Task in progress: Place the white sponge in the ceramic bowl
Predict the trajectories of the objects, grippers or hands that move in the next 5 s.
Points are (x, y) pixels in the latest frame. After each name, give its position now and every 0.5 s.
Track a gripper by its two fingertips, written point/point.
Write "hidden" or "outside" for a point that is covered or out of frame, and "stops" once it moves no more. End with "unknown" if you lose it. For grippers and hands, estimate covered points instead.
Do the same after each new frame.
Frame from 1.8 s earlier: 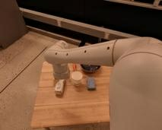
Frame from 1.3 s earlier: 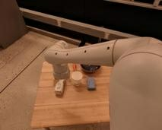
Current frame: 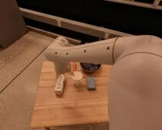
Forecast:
robot's right gripper: (58, 79)/(73, 75) (68, 75)/(83, 71) (76, 75)/(92, 73) (86, 78)/(101, 77) (86, 77)/(102, 77) (89, 74)/(103, 73) (90, 76)/(104, 77) (90, 80)/(104, 79) (89, 83)/(101, 82) (90, 85)/(102, 84) (84, 81)/(96, 79)

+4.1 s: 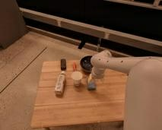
blue-gray sponge: (91, 83) (91, 83) (91, 83) (91, 83) (90, 83) (90, 81) (96, 71) (101, 63) (101, 61) (99, 59) (93, 57)
robot's right gripper: (89, 84)/(102, 83) (89, 84)/(101, 83) (84, 81)/(96, 80) (86, 84)/(97, 83) (88, 83)/(90, 83) (92, 78)/(93, 78) (100, 67)/(101, 67) (102, 61)/(103, 61) (102, 60)/(103, 60) (99, 57)/(100, 56) (92, 56)/(93, 56)

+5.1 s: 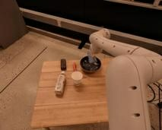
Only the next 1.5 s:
blue-gray sponge: (92, 57) (90, 60) (90, 61) (90, 63)
robot's right gripper: (92, 57)/(93, 57) (90, 59)/(91, 58) (87, 60)/(94, 59) (87, 59)/(95, 58)

